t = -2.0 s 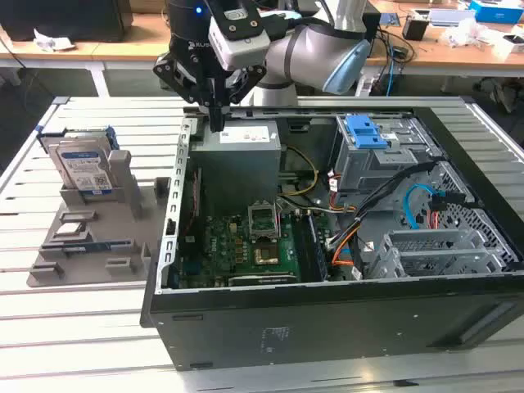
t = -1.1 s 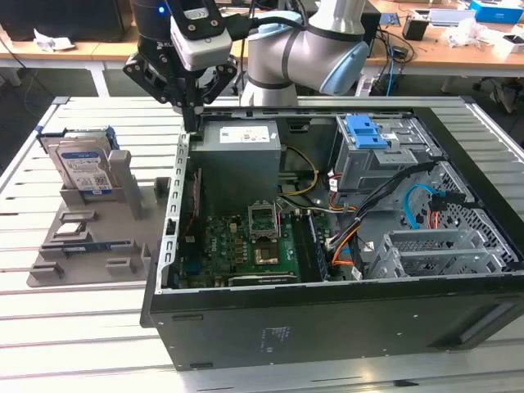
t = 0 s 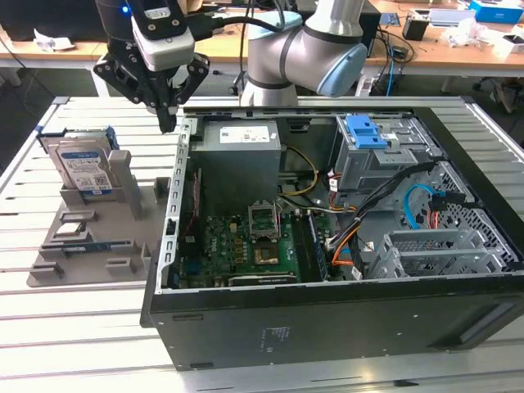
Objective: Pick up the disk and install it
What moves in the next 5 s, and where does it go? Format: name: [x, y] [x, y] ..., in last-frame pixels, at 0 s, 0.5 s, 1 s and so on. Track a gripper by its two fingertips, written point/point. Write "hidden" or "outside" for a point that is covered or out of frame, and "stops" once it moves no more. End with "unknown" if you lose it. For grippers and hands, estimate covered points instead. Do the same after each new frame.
gripper: [172, 129]/[172, 129] [164, 129]/[164, 129] [155, 129]/[155, 129] [145, 129]/[145, 129] [134, 129]/[134, 129] [123, 130]/[122, 130] [113, 130]/[113, 130] [103, 130]/[103, 130] [92, 130]/[91, 130] [84, 130]/[84, 130] [76, 130]/[76, 130]

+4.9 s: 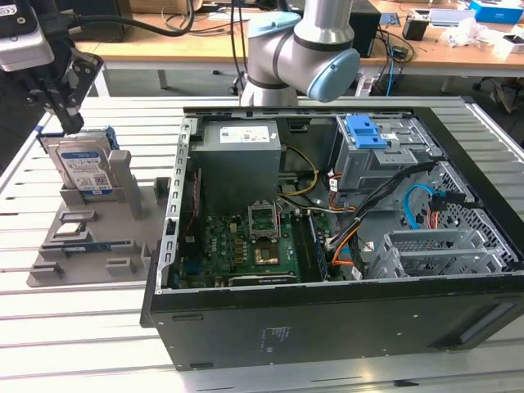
gripper: [78, 130]/[78, 130] [66, 130]/[66, 130] [57, 131]/[57, 131] [50, 131]/[50, 131] [41, 130]/[41, 130] [35, 127]/[35, 127] [36, 121]/[36, 121] stops

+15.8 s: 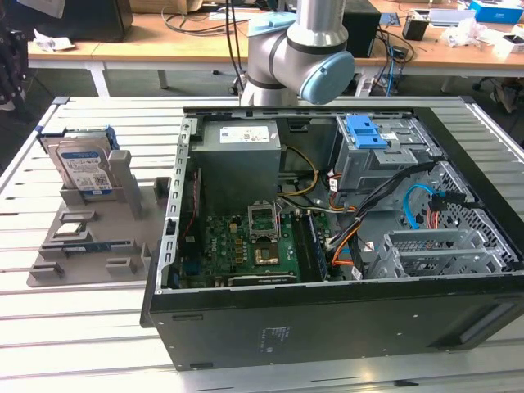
gripper: [25, 122]/[25, 123] [25, 123]/[25, 123] [25, 122]/[25, 123] [29, 117]/[21, 129] [33, 108]/[14, 133] [34, 106]/[15, 132] [34, 106]/[15, 132] [36, 104]/[17, 130] [39, 101]/[20, 126] [41, 98]/[23, 123] [43, 97]/[26, 121]

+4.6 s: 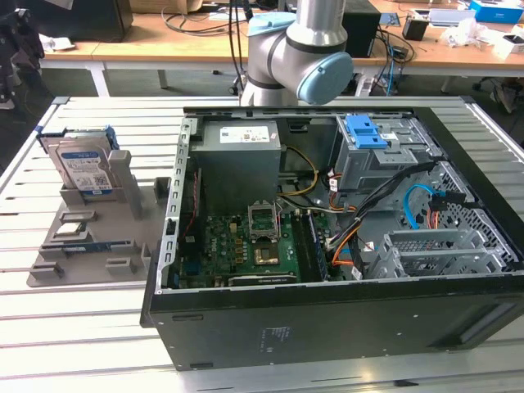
gripper: [41, 98]/[24, 122] [43, 97]/[26, 121] [45, 99]/[28, 123] [47, 103]/[31, 127] [50, 108]/[34, 133] [55, 115]/[40, 139] [61, 116]/[46, 140] [65, 119]/[53, 142] [70, 123]/[59, 145] [72, 128]/[62, 151] [74, 134]/[65, 156]

